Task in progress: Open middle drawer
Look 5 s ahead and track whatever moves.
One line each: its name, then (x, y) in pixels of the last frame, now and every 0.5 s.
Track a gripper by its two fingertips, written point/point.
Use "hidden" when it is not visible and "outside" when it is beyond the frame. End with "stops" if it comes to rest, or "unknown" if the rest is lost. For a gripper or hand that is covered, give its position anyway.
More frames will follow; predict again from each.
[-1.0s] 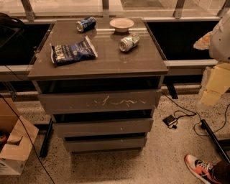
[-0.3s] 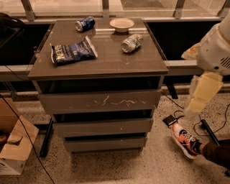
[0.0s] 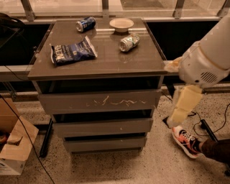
robot gripper: (171, 125)/(165, 68) (157, 133)/(149, 81) (145, 136)/(139, 89) (143, 138)/(139, 91) (133, 143)/(136, 99) (127, 144)/(136, 107) (125, 141)/(136, 109) (123, 142)/(135, 112) (120, 143)/(134, 116) (119, 138)/(134, 115) (119, 132)/(131, 114)

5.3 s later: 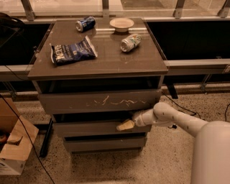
grey drawer: (103, 126) (103, 128) (103, 129) (103, 130) (103, 131) (103, 132) (103, 134) (103, 137) (103, 139) (103, 142) (103, 142)
robot gripper: (118, 128)/(130, 113) (120, 126)/(127, 118) (121, 130)/(126, 121) (119, 134)/(126, 120) (118, 138)/(127, 119) (118, 141)/(128, 121) (121, 145)/(128, 130) (125, 148)/(129, 139) (127, 155)/(129, 146) (127, 161)/(129, 151) (126, 164)/(130, 147)

